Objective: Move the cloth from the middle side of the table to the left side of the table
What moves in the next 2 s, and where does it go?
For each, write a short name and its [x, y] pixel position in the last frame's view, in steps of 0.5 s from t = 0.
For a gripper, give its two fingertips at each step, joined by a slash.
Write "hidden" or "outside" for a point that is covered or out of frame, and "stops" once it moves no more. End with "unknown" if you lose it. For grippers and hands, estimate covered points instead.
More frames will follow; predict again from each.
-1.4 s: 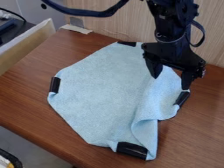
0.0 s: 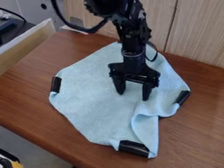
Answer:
light blue cloth with black tape: [118, 97] [116, 94] [107, 88] [87, 78] [67, 68]
black robot gripper: [121, 94]/[145, 100] [118, 92]/[142, 97] [108, 86]/[131, 91] [87, 77]/[111, 79] [67, 68]/[90, 68]

